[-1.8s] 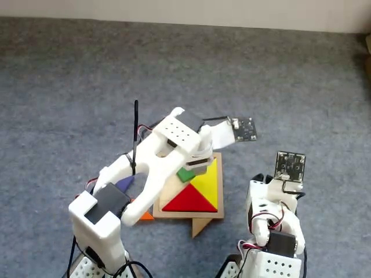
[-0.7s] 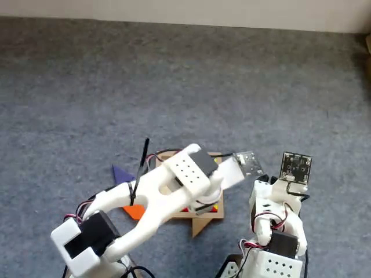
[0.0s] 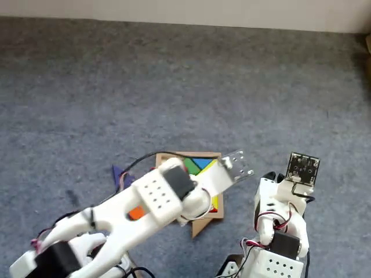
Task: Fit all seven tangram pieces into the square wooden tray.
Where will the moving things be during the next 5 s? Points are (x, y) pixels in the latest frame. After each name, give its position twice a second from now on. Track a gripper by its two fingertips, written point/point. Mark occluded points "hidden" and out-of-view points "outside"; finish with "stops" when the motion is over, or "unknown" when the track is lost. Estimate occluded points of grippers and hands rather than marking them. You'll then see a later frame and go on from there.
square wooden tray: (189, 185) (189, 185) (189, 185) (189, 185) (190, 181) (190, 178) stops
large red triangle: (190, 201) (190, 201) (190, 201) (190, 201) (190, 196) (189, 191) stops
large yellow triangle: (208, 184) (208, 184) (208, 184) (208, 184) (208, 180) (209, 176) stops
green square: (187, 170) (187, 170) (187, 170) (187, 170) (188, 166) (189, 162) stops
purple triangle: (122, 181) (122, 181) (122, 181) hidden hidden hidden hidden hidden (121, 181) (118, 182) (113, 180)
left gripper: (181, 204)/(188, 215) (175, 207)/(185, 226) (157, 202)/(173, 224) (144, 206)/(181, 229) (147, 188)/(183, 209) (150, 171)/(185, 189) (140, 171)/(177, 186) (128, 175)/(166, 188) (116, 179)/(156, 188) (104, 184)/(143, 185) (93, 185)/(125, 186)

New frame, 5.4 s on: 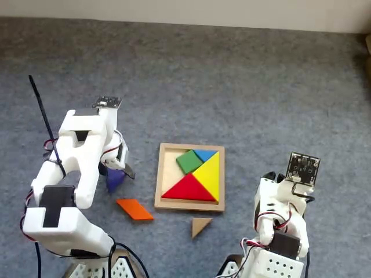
purple triangle: (114, 178) (115, 178) hidden (119, 152) (118, 154) (115, 166) (113, 169) (111, 171) (112, 170) (126, 165) (146, 159)
left gripper: (103, 174)/(134, 178) (106, 177)/(131, 179) (110, 168)/(129, 162) (108, 150)/(138, 155) (109, 145)/(137, 149) (118, 146)/(132, 145) (109, 151)/(132, 158) (103, 169)/(127, 177) (104, 168)/(127, 176) (120, 163)/(142, 172) (141, 158)/(162, 167)

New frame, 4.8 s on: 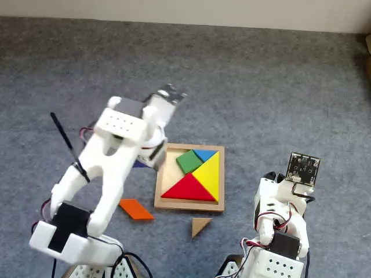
purple triangle: (139, 160) (155, 158) (171, 156) (185, 155) (192, 159) (198, 164) (198, 164) (198, 164) (198, 164) (197, 164) (193, 162)
left gripper: (136, 158)/(157, 169) (150, 157)/(170, 164) (164, 156)/(184, 159) (176, 156)/(195, 153) (182, 161)/(200, 147) (188, 165)/(210, 149) (185, 162)/(216, 149) (178, 158)/(192, 158) (182, 158)/(191, 168) (193, 159)/(201, 169) (194, 154)/(203, 163)

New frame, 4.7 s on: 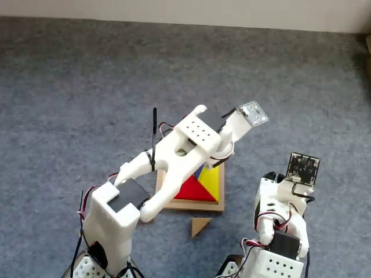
purple triangle: (197, 164) (190, 160) (186, 158) (184, 156) (183, 155) hidden hidden hidden hidden hidden (183, 151)
left gripper: (197, 158)/(205, 166) (192, 152)/(201, 160) (188, 147)/(197, 154) (182, 143)/(191, 147) (177, 140)/(186, 140) (188, 154)/(196, 154) (196, 165)/(205, 165) (195, 163)/(203, 163) (188, 166)/(196, 166) (187, 161)/(196, 161) (190, 150)/(198, 150)

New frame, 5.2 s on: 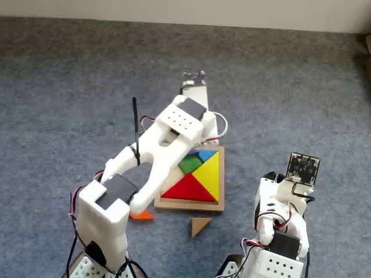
green square: (189, 162) (189, 162) (189, 162) (189, 162) (187, 165) (185, 166) stops
purple triangle: (183, 151) (183, 151) (181, 151) (173, 151) hidden hidden (169, 151) (169, 151) hidden hidden hidden
left gripper: (190, 145)/(199, 145) (180, 142)/(188, 140) (176, 148)/(184, 146) (172, 149)/(180, 147) (180, 158)/(188, 155) (182, 163)/(190, 161) (171, 150)/(178, 147) (159, 146)/(166, 143) (169, 160)/(177, 158) (178, 165)/(186, 163) (182, 163)/(191, 161)

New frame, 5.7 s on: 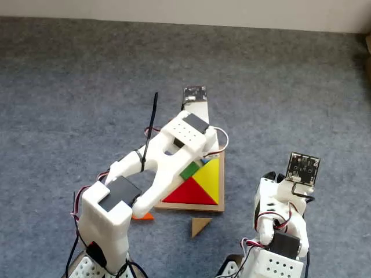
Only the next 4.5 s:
orange parallelogram: (135, 210) (135, 210) (135, 210) (135, 210) (135, 210) (138, 207) (119, 196) (108, 189) stops
left gripper: (188, 160)/(197, 159) (154, 169)/(162, 167) (119, 177)/(127, 175) (109, 200)/(140, 192) (113, 212)/(151, 200) (126, 203)/(144, 197) (120, 184)/(135, 179) (103, 170)/(116, 170) (84, 173)/(104, 181) (88, 182)/(116, 193)

